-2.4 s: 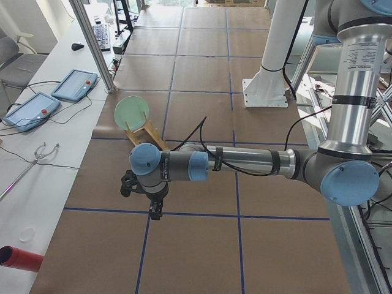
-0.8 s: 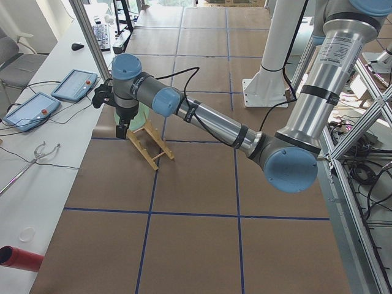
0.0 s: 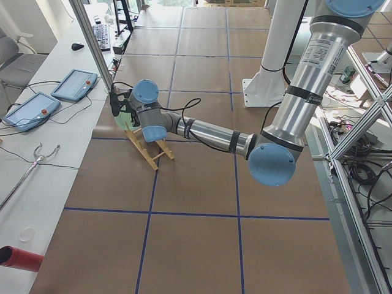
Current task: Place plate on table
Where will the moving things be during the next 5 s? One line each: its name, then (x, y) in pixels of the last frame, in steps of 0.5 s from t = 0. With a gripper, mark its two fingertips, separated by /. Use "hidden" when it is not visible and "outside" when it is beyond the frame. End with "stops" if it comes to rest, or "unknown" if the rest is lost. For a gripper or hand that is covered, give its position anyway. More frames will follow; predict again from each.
light green plate: (131, 113) (131, 113) (131, 113) (131, 113) (131, 113) (131, 113) (132, 113) (132, 112) (133, 110) (134, 108) (132, 105)
robot's left gripper: (133, 121)/(131, 102) (135, 111)/(128, 94) (133, 107)/(126, 91) (132, 103)/(128, 93) (131, 100)/(129, 95) (131, 100)/(129, 95) (130, 98)/(130, 97) (130, 95)/(130, 94) (131, 93)/(131, 92) (132, 92)/(132, 92) (128, 89)/(128, 88)

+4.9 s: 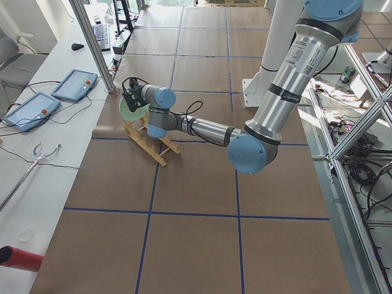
light green plate: (134, 107) (125, 100) (127, 85) (132, 69) (150, 71) (168, 81) (179, 94) (181, 100) (183, 105) (184, 108) (185, 111)
robot's left gripper: (130, 90)/(130, 89) (121, 83)/(121, 82) (124, 65)/(124, 65) (130, 49)/(130, 48) (147, 49)/(147, 48) (171, 68)/(171, 68) (184, 83)/(184, 83) (187, 92)/(188, 91) (189, 98)/(190, 98) (189, 99)/(192, 96) (189, 93)/(194, 87)

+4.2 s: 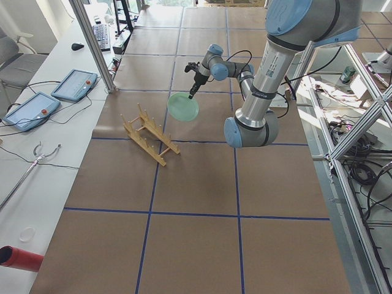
light green plate: (183, 107) (184, 109) (185, 112) (186, 115) hidden hidden hidden (186, 115) stops
robot's left gripper: (190, 99)/(190, 99) (189, 98)/(193, 93) (187, 90)/(193, 82) (167, 86)/(173, 75) (144, 108)/(152, 95) (143, 159)/(150, 142) (166, 207)/(170, 186) (172, 218)/(175, 195) stops

